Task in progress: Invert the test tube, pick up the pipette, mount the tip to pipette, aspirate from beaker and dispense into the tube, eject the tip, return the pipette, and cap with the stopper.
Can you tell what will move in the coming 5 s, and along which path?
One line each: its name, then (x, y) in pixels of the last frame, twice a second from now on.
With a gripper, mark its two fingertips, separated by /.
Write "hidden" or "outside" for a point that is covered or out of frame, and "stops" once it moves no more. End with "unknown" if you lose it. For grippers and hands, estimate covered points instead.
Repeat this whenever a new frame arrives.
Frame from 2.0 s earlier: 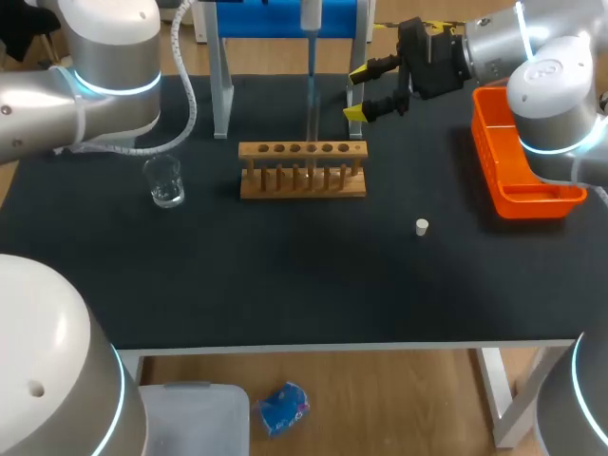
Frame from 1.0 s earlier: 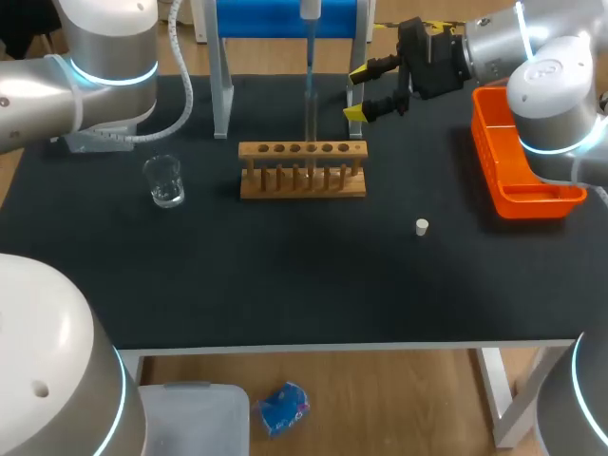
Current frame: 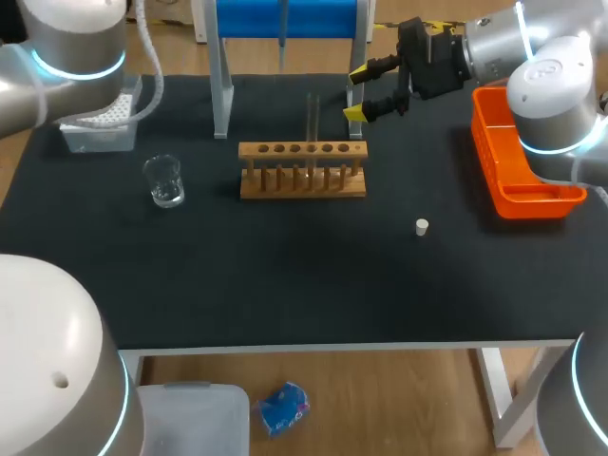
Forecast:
white and blue pipette: (284, 1) (253, 20) (249, 37) (271, 60) (294, 85) (302, 101) (310, 116) (318, 131) (326, 127) stops
translucent pipette tip: (282, 59) (250, 110) (249, 127) (267, 146) (288, 171) (295, 183) (303, 194) (311, 206) (317, 202) stops
robot's left gripper: outside outside outside/(256, 7) (277, 28)/(282, 38) (302, 54)/(306, 64) (308, 65)/(312, 76) (318, 83)/(321, 95) (328, 106)/(330, 118) (337, 103)/(338, 115) stops
robot's right gripper: (342, 114)/(347, 83) (342, 114)/(347, 83) (342, 114)/(347, 83) (345, 114)/(349, 83) (391, 151)/(385, 116) (387, 169)/(379, 132) (387, 168)/(379, 132) (387, 168)/(378, 132) (385, 167)/(376, 130) (358, 164)/(343, 121) (331, 169)/(323, 129)

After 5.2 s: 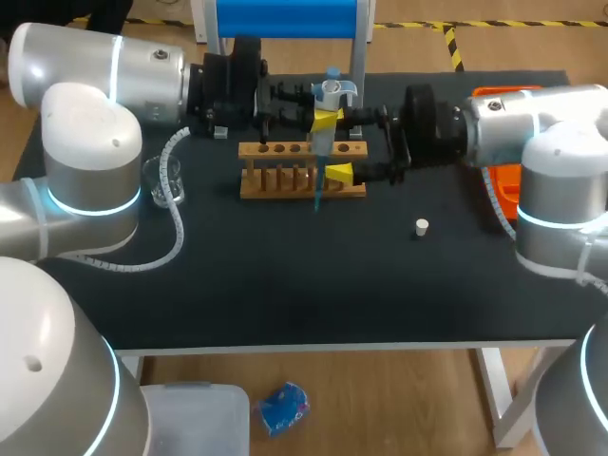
white and blue pipette: (326, 127) (326, 127) (326, 127) (326, 127) (326, 127) (333, 124) (377, 113) (468, 93) (553, 91) (582, 91) (581, 85)
translucent pipette tip: (317, 202) (317, 202) (317, 202) (317, 202) (317, 202) (324, 201) (364, 192) (444, 172) (514, 168) (541, 167) (540, 159)
robot's left gripper: (336, 103)/(338, 115) (336, 103)/(338, 115) (336, 103)/(337, 115) (336, 103)/(337, 115) (336, 103)/(337, 115) (336, 97)/(338, 120) (334, 87)/(340, 130) stops
robot's right gripper: (322, 170)/(317, 128) (312, 163)/(314, 123) (310, 148)/(313, 129) (308, 148)/(311, 129) (304, 146)/(307, 131) (305, 145)/(306, 134) (346, 130)/(345, 119) (445, 115)/(443, 103) (526, 113)/(524, 101) (557, 112)/(556, 101) (557, 104)/(555, 93)

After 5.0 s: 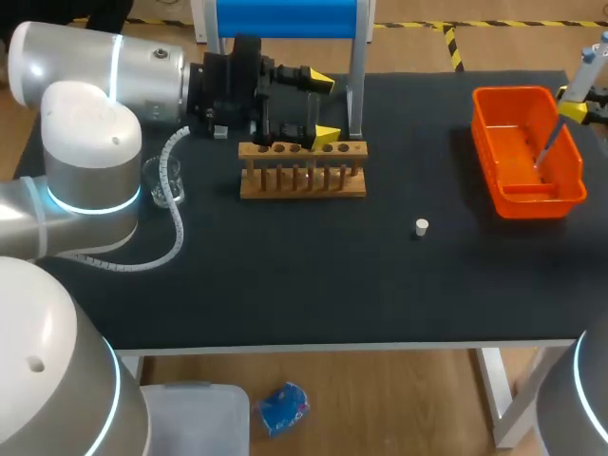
robot's left gripper: (334, 87)/(339, 130) (334, 87)/(339, 130) (334, 86)/(339, 129) (376, 45)/(385, 88) (446, 17)/(460, 55) (475, 23)/(491, 61) (490, 16)/(507, 54) (543, 14)/(551, 30) (570, 31)/(570, 32) (571, 32)/(571, 32) (588, 34)/(588, 34)

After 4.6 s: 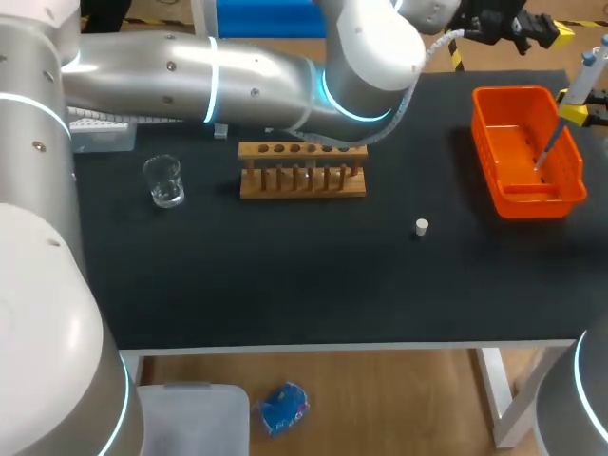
robot's left gripper: (574, 35)/(574, 35) (589, 34)/(589, 34) (591, 42)/(591, 42) (593, 43)/(593, 43) (593, 35)/(593, 35) (598, 39)/(598, 39) (598, 44)/(598, 44) (595, 50)/(595, 50) (595, 53)/(595, 53) (594, 57)/(594, 57) (597, 40)/(598, 43)

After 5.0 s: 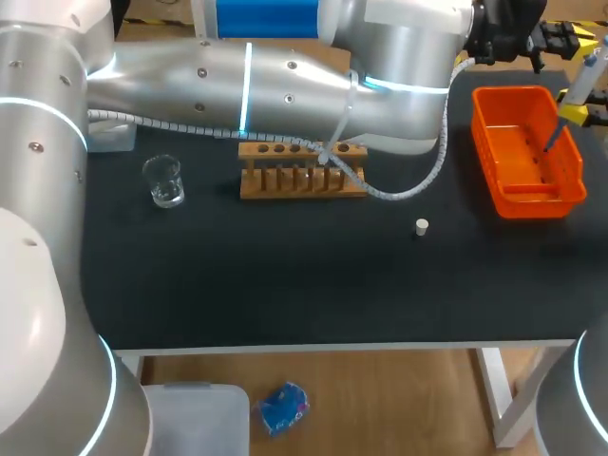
robot's left gripper: (597, 40)/(598, 43) (590, 27)/(604, 58) (554, 47)/(570, 83) (537, 46)/(553, 83) (464, 72)/(483, 112) (430, 91)/(451, 131) (408, 98)/(430, 133) (386, 109)/(401, 148) (369, 135)/(385, 172) (356, 139)/(373, 178) (353, 138)/(365, 177)

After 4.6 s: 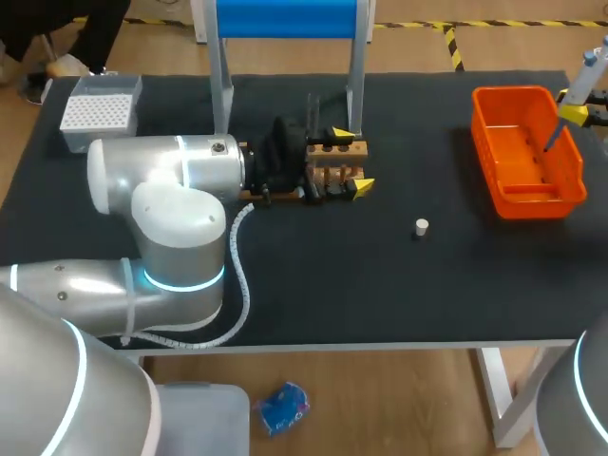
white and blue pipette: (581, 88) (581, 88) (581, 88) (581, 88) (581, 89) (572, 94) (532, 105) (464, 135) (443, 142) (420, 154) (394, 169)
robot's left gripper: (355, 140)/(372, 180) (351, 138)/(364, 178) (351, 148)/(363, 189) stops
robot's right gripper: (558, 107)/(555, 97) (558, 107)/(555, 97) (558, 107)/(555, 97) (558, 107)/(555, 97) (557, 107)/(555, 97) (557, 110)/(555, 100) (516, 124)/(512, 113) (439, 159)/(436, 148) (419, 166)/(416, 155) (387, 201)/(383, 190) (360, 205)/(356, 193)

